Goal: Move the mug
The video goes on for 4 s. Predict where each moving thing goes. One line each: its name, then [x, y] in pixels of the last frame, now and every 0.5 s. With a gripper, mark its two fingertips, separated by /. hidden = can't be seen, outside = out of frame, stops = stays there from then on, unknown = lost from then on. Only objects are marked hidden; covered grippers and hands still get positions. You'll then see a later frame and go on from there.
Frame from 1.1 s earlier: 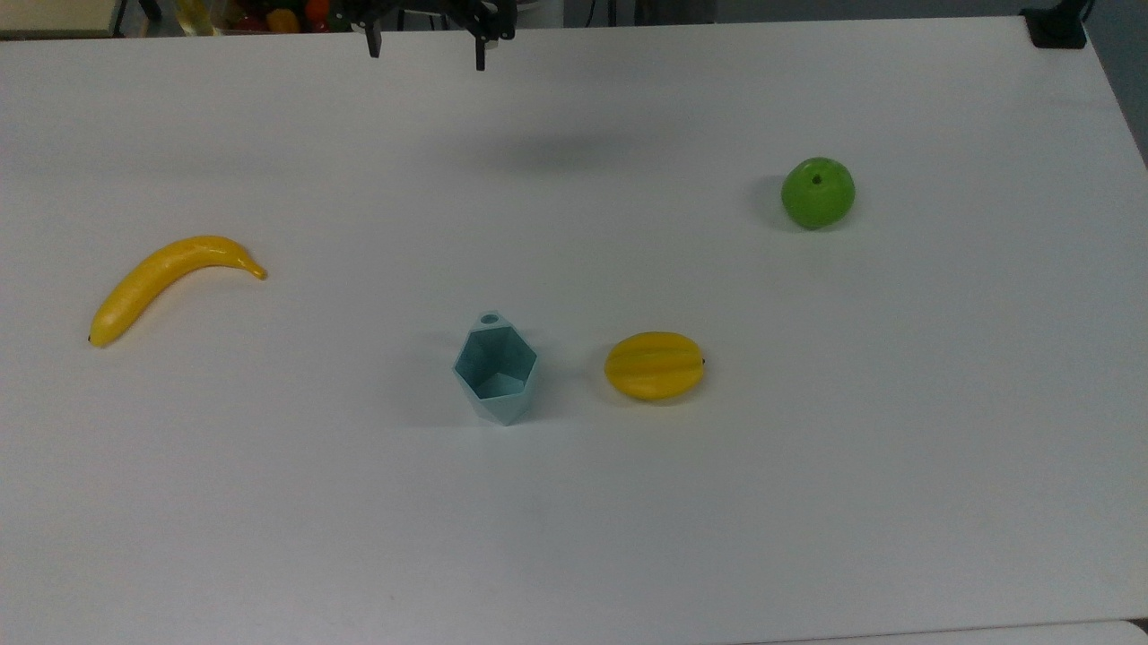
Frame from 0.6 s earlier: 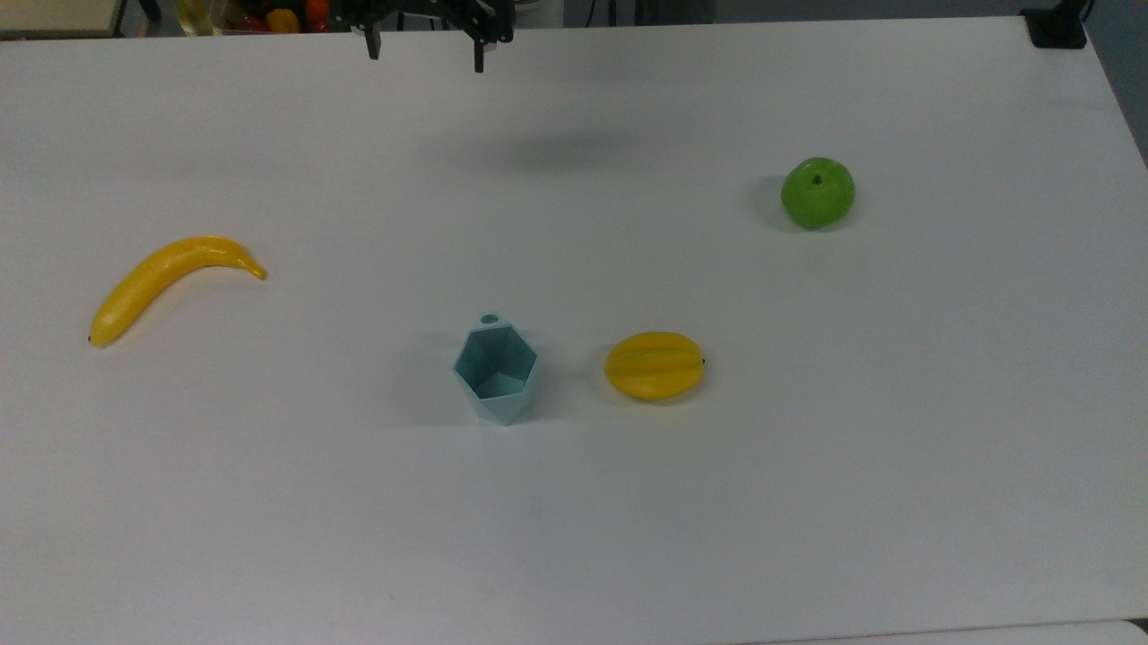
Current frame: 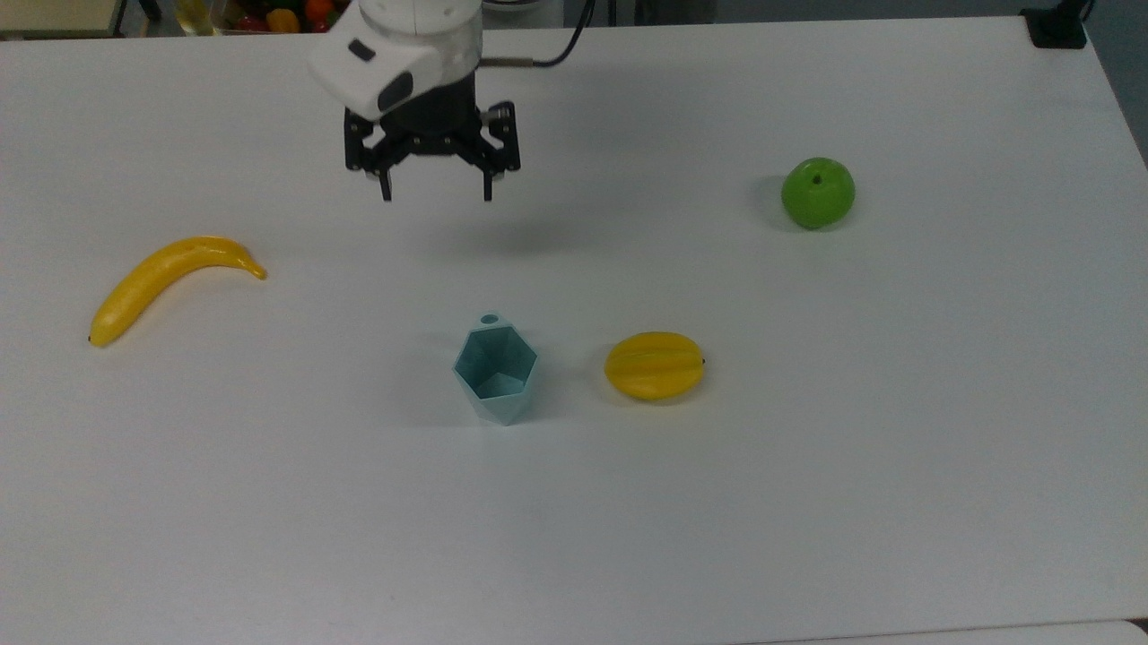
teal faceted mug: [497, 371] [497, 371] [497, 371] [502, 381] [486, 324] [470, 217] stops
gripper: [392, 193]/[482, 193] [420, 313]/[499, 309] [462, 347]/[522, 341] [483, 351]/[503, 350] [474, 303]/[495, 303] [478, 182]/[497, 185] [480, 190]/[498, 194] [449, 152]/[517, 171] [419, 45]/[511, 63]

